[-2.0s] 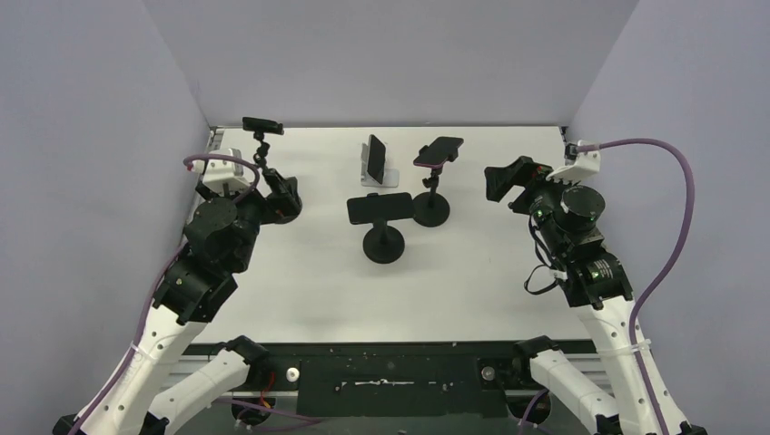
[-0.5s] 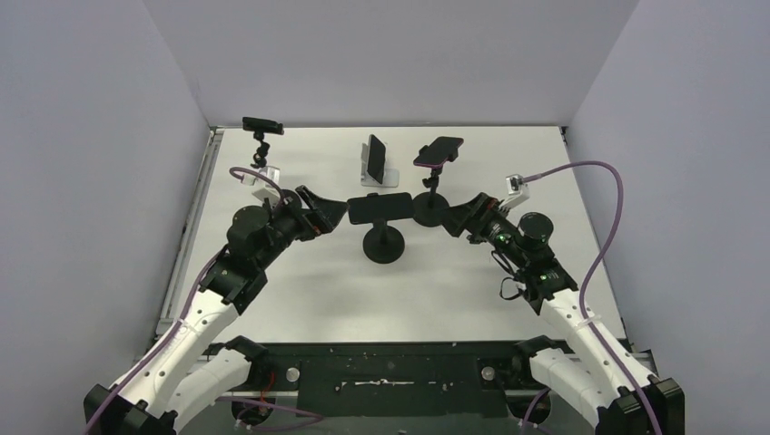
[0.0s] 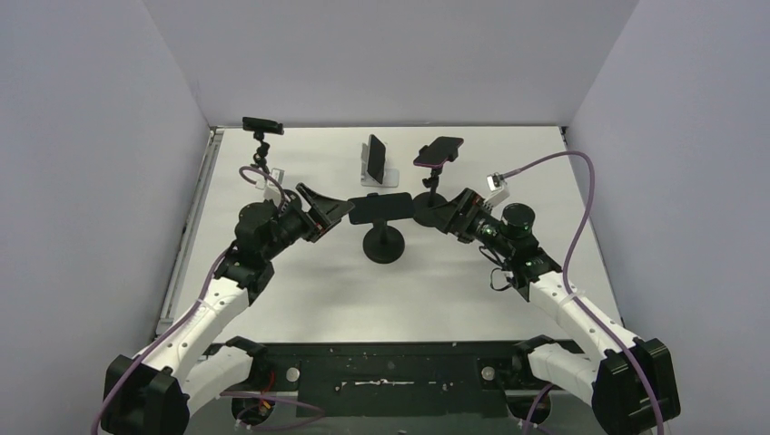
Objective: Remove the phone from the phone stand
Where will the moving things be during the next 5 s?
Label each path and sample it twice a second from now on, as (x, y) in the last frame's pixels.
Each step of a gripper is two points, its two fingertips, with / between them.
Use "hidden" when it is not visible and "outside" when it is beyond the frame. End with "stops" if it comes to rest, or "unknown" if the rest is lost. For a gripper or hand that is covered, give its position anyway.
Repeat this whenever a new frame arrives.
robot's left gripper: (342, 216)/(353, 204) (353, 217)/(359, 209) (357, 216)/(359, 214) (358, 214)/(359, 213) (357, 210)/(358, 209) (357, 208)/(358, 208) (361, 209)/(362, 208) stops
robot's right gripper: (420, 213)/(436, 219) (418, 211)/(432, 219) (400, 211)/(410, 217) (404, 208)/(408, 211) (404, 213)/(407, 215) (406, 218)/(427, 221) (411, 215)/(438, 194) (388, 242)/(402, 210) (387, 237)/(401, 204) (388, 232)/(402, 200) (389, 229)/(401, 203)

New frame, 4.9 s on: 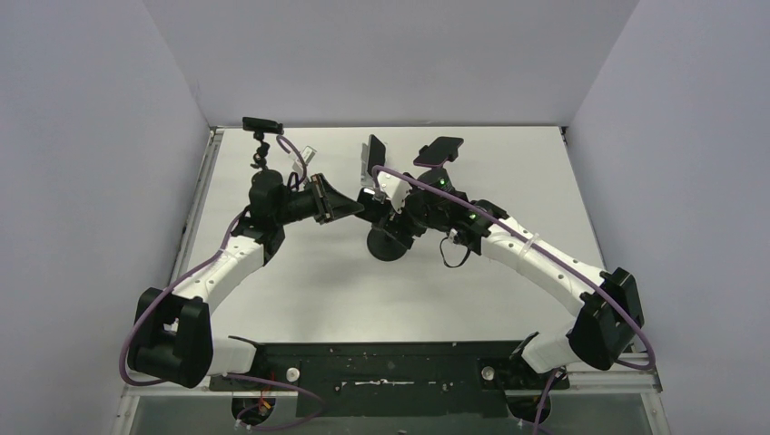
black phone: (384, 211) (383, 209) (386, 206) (392, 201) stops
black round-base phone stand: (386, 230) (387, 230) (391, 228) (396, 225) stops
robot's left gripper: (364, 207)/(364, 206) (356, 202)/(366, 197) (328, 204)/(343, 200) (330, 218)/(348, 216) (337, 223)/(355, 223) (335, 222)/(352, 221) (330, 222)/(352, 222) (319, 217)/(347, 215) (334, 214)/(359, 221) (359, 217)/(370, 218) (379, 212)/(384, 212)
robot's right gripper: (389, 229)/(401, 203) (387, 228)/(400, 203) (389, 227)/(407, 205) (388, 223)/(412, 209) (389, 220)/(416, 211) (383, 222)/(412, 214) (377, 230)/(410, 219) (391, 214)/(427, 204) (417, 213)/(435, 208) (418, 215)/(429, 209) (433, 221)/(448, 213)

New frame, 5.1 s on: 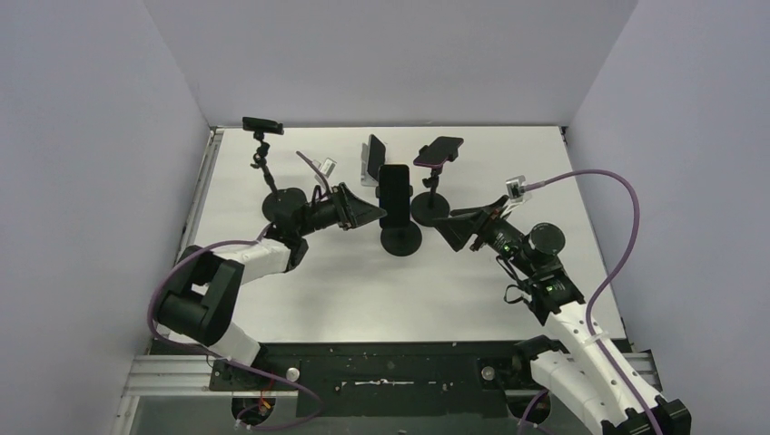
black phone: (395, 196) (395, 196) (394, 197) (397, 210) (403, 232) (403, 239) stops
black round-base phone stand: (399, 221) (399, 221) (399, 222) (399, 235) (404, 256) stops
robot's left gripper: (382, 212)/(386, 211) (392, 213)/(395, 213) (395, 212)/(395, 212) (394, 225)/(394, 225) (403, 254)/(404, 254) (402, 258)/(402, 258) (399, 258)/(401, 258) (377, 243)/(387, 248) (327, 215)/(353, 217) (312, 215)/(342, 224) (313, 217)/(343, 225)
robot's right gripper: (434, 220)/(450, 211) (437, 218)/(453, 210) (438, 219)/(453, 211) (442, 218)/(459, 208) (445, 220)/(465, 210) (445, 218)/(468, 206) (445, 217)/(470, 204) (455, 198)/(487, 198) (421, 194)/(458, 188) (398, 205)/(437, 195) (384, 213)/(423, 207)

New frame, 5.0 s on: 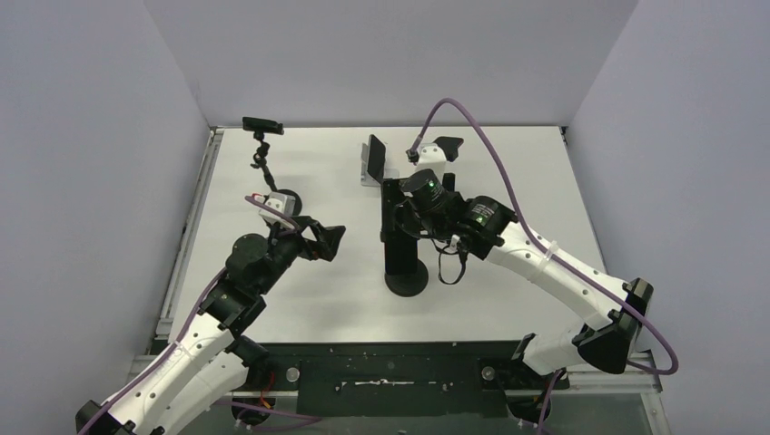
robot's left gripper: (313, 217)/(343, 225) (314, 217)/(345, 226) (316, 218)/(346, 227) (318, 219)/(347, 228) (348, 227)/(369, 241) (373, 233)/(385, 242) (386, 233)/(390, 236) stops
robot's right gripper: (383, 214)/(422, 209) (379, 220)/(417, 214) (378, 221)/(415, 214) (380, 222)/(412, 215) (381, 221)/(409, 216) (382, 222)/(410, 216) (382, 222)/(410, 216) (381, 224)/(415, 218) stops

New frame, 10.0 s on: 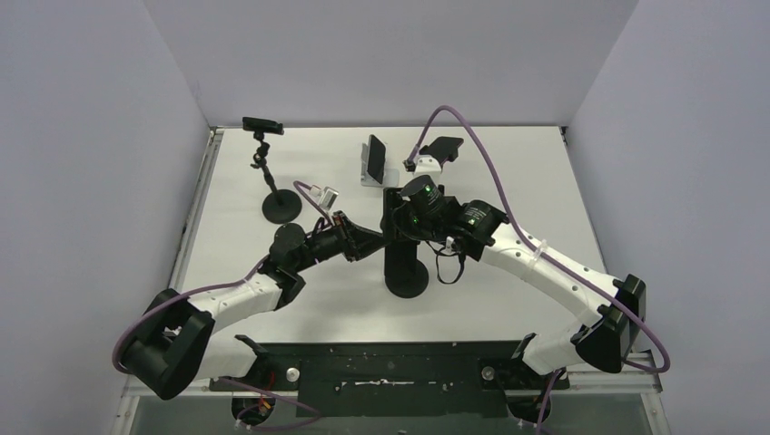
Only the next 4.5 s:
black phone: (401, 243) (394, 245) (393, 246) (392, 249) (390, 251) (389, 253) (385, 245) (394, 243) (388, 225) (381, 207)
robot's left gripper: (389, 237)/(390, 238) (379, 239)/(379, 239) (379, 239)/(379, 239) (378, 239)/(378, 239) (379, 236)/(379, 237) (386, 233)/(387, 234) (390, 232)/(391, 232) (381, 232)/(392, 236) (334, 198)/(355, 207) (337, 197)/(362, 216)
robot's right gripper: (384, 226)/(411, 222) (377, 225)/(404, 222) (379, 225)/(405, 223) (382, 229)/(406, 227) (379, 235)/(402, 231) (377, 236)/(399, 232) (373, 226)/(395, 221) (382, 221)/(404, 214) (387, 213)/(410, 204) (370, 185)/(395, 178)

